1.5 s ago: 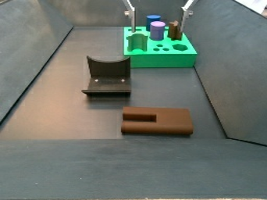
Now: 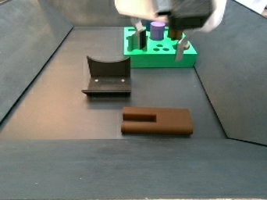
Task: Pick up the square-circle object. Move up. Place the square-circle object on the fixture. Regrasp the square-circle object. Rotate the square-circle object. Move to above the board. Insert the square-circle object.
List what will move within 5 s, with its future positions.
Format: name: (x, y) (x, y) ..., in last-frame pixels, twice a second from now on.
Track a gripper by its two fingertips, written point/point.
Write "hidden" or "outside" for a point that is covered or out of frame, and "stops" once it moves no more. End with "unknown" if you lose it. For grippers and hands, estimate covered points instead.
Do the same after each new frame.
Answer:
brown square-circle object: (157, 121) (157, 121) (157, 121) (157, 121) (157, 121) (157, 121) (157, 121) (157, 120) (156, 117) (156, 113) (157, 106)
gripper: (143, 48)/(175, 59) (144, 53)/(169, 68) (148, 68)/(170, 88) (148, 84)/(164, 108) (146, 96)/(154, 124) (150, 104)/(158, 134) (150, 106)/(157, 134) (150, 107)/(156, 134) (150, 113)/(153, 125) (152, 113)/(154, 125) (150, 108)/(152, 120)

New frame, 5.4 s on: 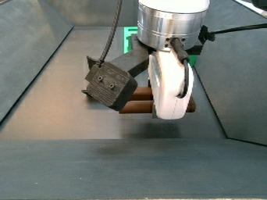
brown square-circle object: (157, 100) (158, 84) (161, 65) (153, 38) (131, 13) (113, 2) (104, 6) (105, 13) (107, 16) (107, 29) (107, 44)
gripper: (152, 98)/(154, 110) (152, 83)/(155, 96) (155, 64)/(158, 77) (153, 42)/(158, 53) (124, 15)/(132, 22) (108, 2)/(119, 8) (96, 7)/(111, 12) (96, 18)/(112, 22) (98, 18)/(115, 19) (101, 27)/(117, 27) (101, 56)/(115, 55)

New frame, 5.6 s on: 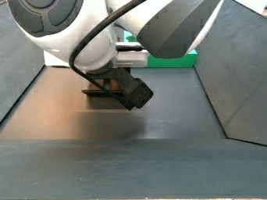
gripper: (101, 66)/(114, 66) (92, 62)/(121, 63) (88, 42)/(120, 43) (92, 32)/(127, 32) (113, 31)/(147, 33) (135, 38)/(166, 41) (138, 38)/(163, 44) (140, 39)/(160, 47) (143, 41)/(156, 47) (145, 42)/(151, 45) (144, 43)/(146, 44)

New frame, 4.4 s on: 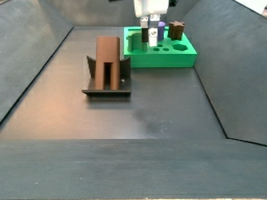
brown square-circle object: (108, 63) (108, 63) (108, 63) (108, 63) (108, 63) (108, 62) (110, 56) (128, 39) (148, 24) (158, 21) (167, 18)
green board with pegs: (159, 47) (159, 47) (158, 47) (155, 48) (152, 48) stops
gripper: (145, 42)/(152, 46) (145, 42)/(148, 44) (135, 44)/(135, 45) (127, 44)/(125, 45) (121, 44)/(118, 45) (114, 44)/(110, 45) (110, 44)/(107, 44) (128, 26)/(127, 24) (154, 5)/outside outside outside

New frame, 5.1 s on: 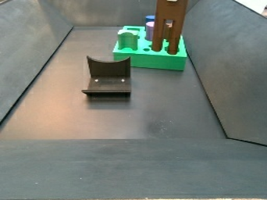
brown square-circle object: (169, 18) (170, 18) (170, 18) (170, 18) (172, 19) (170, 35) (166, 57) stops
gripper: outside/(171, 0) outside/(169, 0) outside outside outside (179, 23)/(163, 23) (174, 46)/(160, 46) (174, 47)/(159, 47) (174, 47)/(159, 47) (184, 36)/(151, 35) (190, 18)/(154, 17)

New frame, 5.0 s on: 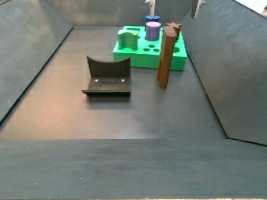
gripper: (190, 18)/(154, 17) (187, 17)/(157, 21) (183, 15)/(161, 23) (177, 14)/(167, 24) (171, 13)/(174, 25) (166, 13)/(181, 25) (161, 14)/(186, 25) (157, 15)/(190, 23) (155, 17)/(191, 21) (154, 18)/(191, 20) (153, 36)/(187, 36)

